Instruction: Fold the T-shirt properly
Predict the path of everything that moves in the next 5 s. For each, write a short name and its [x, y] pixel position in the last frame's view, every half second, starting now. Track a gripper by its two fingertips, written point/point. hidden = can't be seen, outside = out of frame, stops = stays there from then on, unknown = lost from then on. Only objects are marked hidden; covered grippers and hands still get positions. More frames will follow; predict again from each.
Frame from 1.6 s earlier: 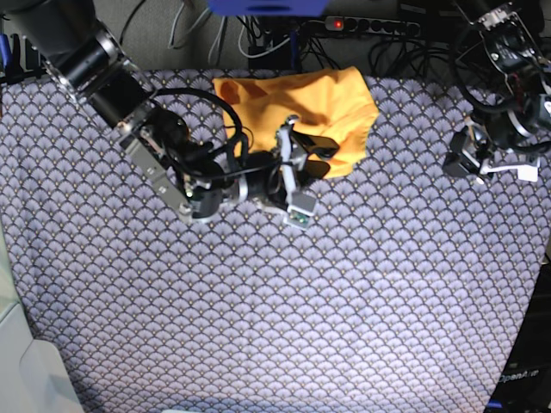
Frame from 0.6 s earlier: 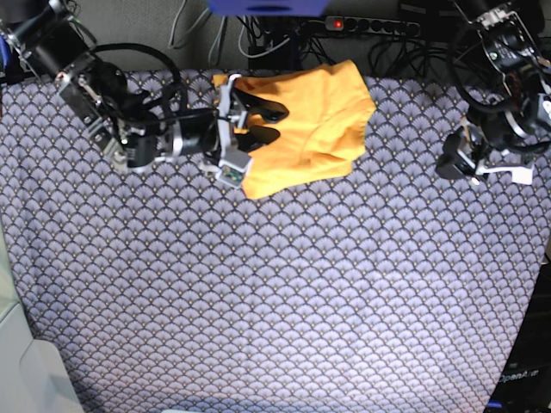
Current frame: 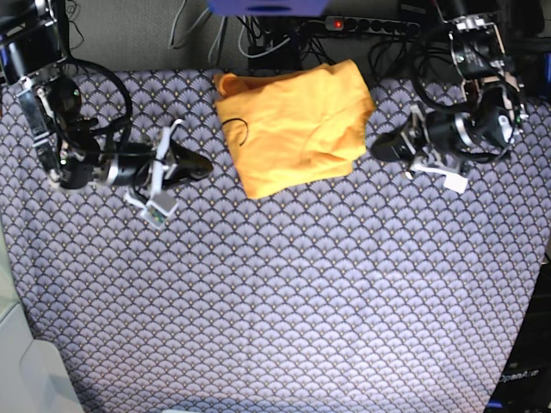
yellow T-shirt: [294, 127] [294, 127] [292, 134] [284, 152] [277, 169] [277, 169] [276, 169] [264, 180] [257, 186] stops
robot's left gripper: [376, 157]/[376, 157] [347, 139]/[347, 139] [342, 148]/[342, 148] [324, 201]/[324, 201] [302, 283]/[302, 283] [371, 185]/[371, 185] [337, 193]/[337, 193] [298, 218]/[298, 218] [290, 255]/[290, 255] [332, 176]/[332, 176] [320, 168]/[320, 168]
robot's right gripper: [211, 167]/[209, 170] [204, 160]/[203, 162] [193, 161]/[191, 163] [181, 147]/[179, 148] [179, 135]/[177, 137] [172, 168]/[170, 170] [169, 187]/[167, 189] [203, 166]/[201, 168] [184, 151]/[182, 153] [176, 152]/[174, 154] [179, 151]/[178, 153]

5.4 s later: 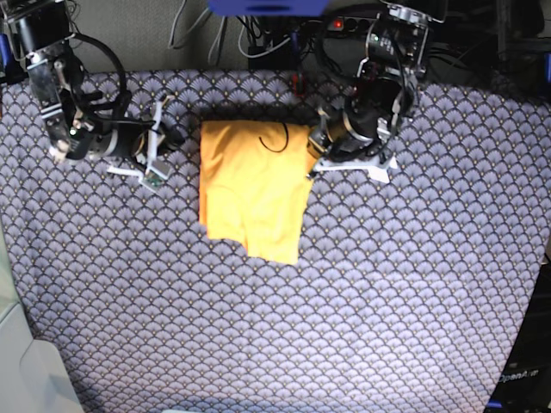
yellow T-shirt: [256, 186] [251, 187] [253, 186] [253, 186] [245, 185] [242, 184] [241, 185] [244, 183] stops
robot's left gripper: [311, 159]/[310, 159] [280, 171]/[280, 171] [319, 168]/[319, 168] [325, 145]/[325, 145] [281, 146]/[281, 146] [269, 164]/[269, 164] [254, 177]/[254, 177] [290, 161]/[290, 161] [371, 149]/[371, 149] [387, 144]/[386, 144] [377, 141]/[377, 141]
robot's right gripper: [182, 142]/[180, 144] [195, 140]/[194, 142] [195, 142]/[193, 144] [200, 145]/[198, 147] [200, 145]/[198, 147] [203, 140]/[202, 142] [203, 140]/[201, 142] [203, 140]/[202, 142] [184, 165]/[182, 167] [203, 169]/[201, 171] [265, 153]/[263, 156]

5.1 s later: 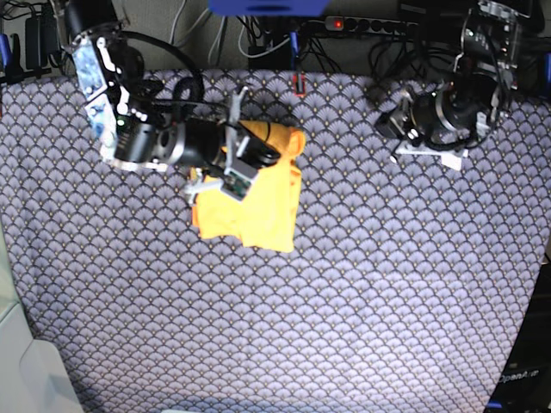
robot's left gripper: [377, 135]/[377, 136] [379, 133]/[379, 133] [378, 132]/[378, 132] [372, 134]/[372, 134] [375, 132]/[375, 132] [377, 132]/[377, 133] [376, 124]/[376, 124] [375, 120]/[374, 120] [378, 129]/[377, 129] [387, 122]/[387, 122] [381, 85]/[381, 85]
robot's right gripper: [275, 155]/[274, 158] [289, 141]/[288, 144] [300, 131]/[298, 133] [291, 129]/[290, 132] [246, 185]/[245, 188] [234, 171]/[232, 173] [266, 190]/[265, 193] [281, 215]/[279, 217] [284, 205]/[283, 207] [204, 195]/[203, 198] [80, 126]/[78, 128]

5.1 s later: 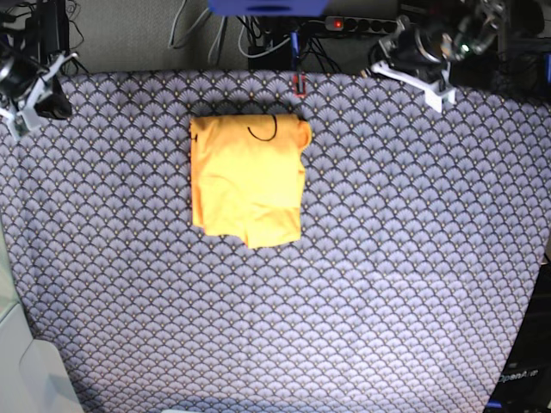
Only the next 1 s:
robot's left gripper: [377, 67]/[377, 67] [395, 21]/[395, 21] [407, 2]/[407, 2]
robot's right gripper: [72, 114]/[69, 115] [71, 46]/[69, 47] [89, 5]/[88, 5]

